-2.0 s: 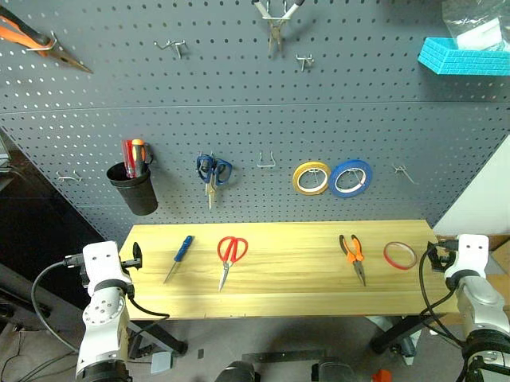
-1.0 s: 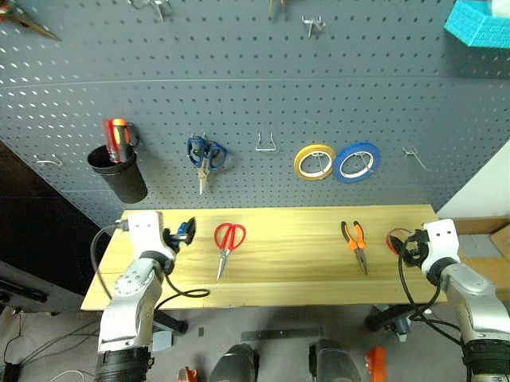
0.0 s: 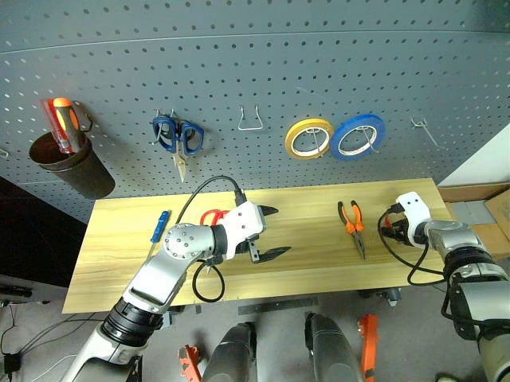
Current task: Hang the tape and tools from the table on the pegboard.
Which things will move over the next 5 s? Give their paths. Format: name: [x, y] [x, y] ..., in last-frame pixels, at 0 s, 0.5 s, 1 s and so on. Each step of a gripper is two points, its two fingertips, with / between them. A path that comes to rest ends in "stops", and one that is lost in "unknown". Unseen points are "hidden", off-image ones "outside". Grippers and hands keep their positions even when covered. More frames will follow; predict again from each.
red tape roll: [399, 226] [396, 224] [436, 162] [427, 131] [403, 126] [392, 127] [387, 125] [380, 123] [373, 122] [375, 122] [386, 127]
orange and black pliers: [353, 226] [355, 226] [345, 220] [344, 219] [344, 219] [341, 217] [338, 216] [333, 215] [320, 212] [296, 208] [244, 135]
red-handled scissors: [212, 232] [216, 230] hidden hidden [209, 234] [209, 233] [206, 233] [201, 234] [198, 235] [199, 235] [204, 232]
blue screwdriver: [157, 235] [161, 232] [151, 237] [151, 237] [151, 237] hidden hidden hidden [138, 242] [138, 242] hidden
left gripper: [279, 211]/[292, 247] [287, 214]/[296, 253] [311, 185]/[324, 226] [311, 177]/[326, 216] [305, 176]/[320, 215] [265, 194]/[275, 229] [253, 202]/[262, 235] [253, 204]/[262, 237] [240, 203]/[253, 233] [208, 197]/[231, 220] [163, 190]/[197, 203]
right gripper: [382, 230]/[402, 222] [387, 231]/[394, 228] [410, 173]/[418, 170] [402, 138]/[411, 134] [380, 150]/[407, 145] [336, 202]/[366, 195] [331, 220]/[349, 216] [332, 220]/[342, 218] [320, 218]/[327, 215] [295, 217]/[302, 214] [234, 150]/[250, 147]

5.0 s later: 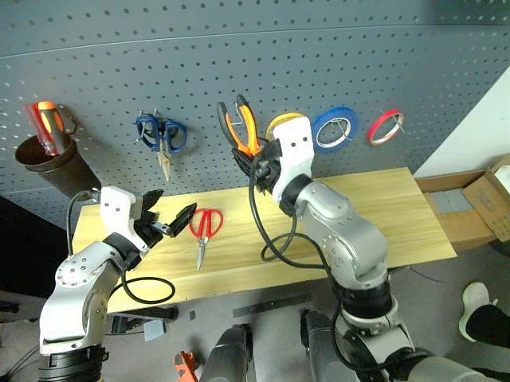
red tape roll: [386, 127] [392, 135] [393, 139] [397, 141] [402, 142] [407, 142] [407, 143] [407, 143] [400, 141] [391, 138] [386, 137]
orange and black pliers: [244, 135] [204, 46] [218, 49] [222, 61] [223, 70] [228, 67] [241, 98] [257, 107] [260, 116] [260, 120] [256, 120]
red-handled scissors: [204, 232] [210, 233] [211, 233] [213, 232] [217, 231] [219, 229] [220, 229] [221, 228] [216, 229] [211, 231] [208, 232]
blue screwdriver: hidden [150, 239] hidden [157, 234] [160, 232] [164, 229] [164, 228] [166, 227] hidden hidden hidden
left gripper: [163, 190]/[197, 203] [163, 176]/[199, 192] [171, 157]/[210, 171] [172, 155]/[211, 170] [172, 155]/[210, 172] [167, 153]/[206, 170] [164, 153]/[204, 170] [171, 151]/[211, 168] [185, 154]/[222, 169] [199, 161]/[233, 174] [211, 165]/[242, 184]
right gripper: [234, 150]/[250, 147] [194, 68]/[217, 68] [207, 68]/[227, 67] [213, 80]/[232, 78] [217, 88]/[234, 84] [222, 86]/[239, 82] [237, 113]/[250, 108] [245, 118]/[262, 112] [252, 116]/[293, 99] [260, 120]/[299, 107] [261, 149]/[280, 145]

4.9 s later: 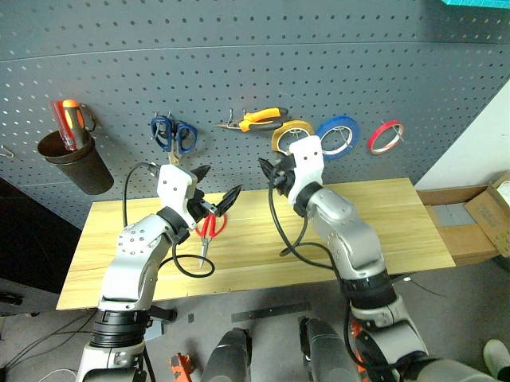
red tape roll: [386, 137] [386, 136] [387, 136] [388, 135] [381, 135] [378, 135] [376, 135] [375, 135] [375, 135] [380, 136] [381, 136]
orange and black pliers: [257, 121] [255, 119] [247, 113] [238, 107] [233, 109] [230, 110] [228, 110] [227, 110] [228, 111] [232, 111] [233, 111]
red-handled scissors: [208, 232] [207, 232] [208, 232] [208, 232] [205, 234] [204, 234] [203, 234] [198, 226] [178, 189] [163, 157] [165, 156]
left gripper: [210, 166]/[242, 185] [212, 162]/[242, 181] [210, 166]/[240, 184] [208, 169]/[237, 187] [188, 225]/[215, 233] [186, 245]/[211, 248] [194, 244]/[207, 247] [191, 238]/[197, 240] [170, 209]/[178, 210] [156, 181]/[165, 183] [158, 180]/[166, 182]
right gripper: [259, 158]/[280, 154] [270, 113]/[279, 105] [258, 103]/[265, 93] [245, 92]/[252, 81] [246, 187]/[258, 176] [243, 225]/[253, 211] [252, 231]/[261, 216] [264, 225]/[272, 210] [275, 199]/[283, 180] [281, 190]/[289, 170] [280, 187]/[288, 167]

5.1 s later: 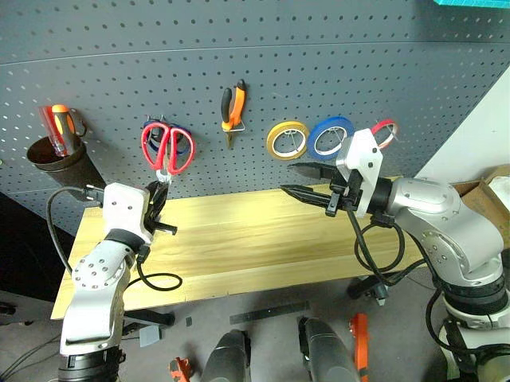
red tape roll: [381, 136] [380, 136] [375, 135] [381, 119] [375, 112] [380, 115] [380, 126] [378, 136] [374, 138] [371, 138] [361, 142]
orange and black pliers: [233, 111] [232, 111] [229, 111] [218, 93] [206, 89] [213, 89] [223, 98] [232, 108] [231, 111] [228, 112] [222, 120]
red-handled scissors: [167, 157] [162, 154] [162, 151] [146, 139] [132, 139] [138, 137] [151, 141] [162, 146] [162, 149] [160, 150] [156, 156]
blue screwdriver: hidden hidden [143, 240] [133, 235] [127, 237] [117, 225] [61, 158] [17, 99] [27, 99] [61, 142] [67, 161]
left gripper: [159, 181]/[167, 183] [147, 187]/[180, 197] [132, 235]/[167, 237] [118, 232]/[152, 236] [126, 224]/[141, 225] [114, 220]/[122, 220] [58, 155]/[69, 153] [16, 99]/[26, 95] [25, 99]/[34, 95] [5, 99]/[26, 81] [135, 141]/[173, 140]
right gripper: [280, 187]/[287, 166] [273, 189]/[280, 169] [239, 206]/[249, 192] [216, 224]/[226, 209] [209, 218]/[219, 201] [215, 207]/[224, 189] [225, 194]/[232, 173] [217, 187]/[223, 163] [209, 180]/[216, 156] [209, 180]/[216, 156] [254, 196]/[261, 176]

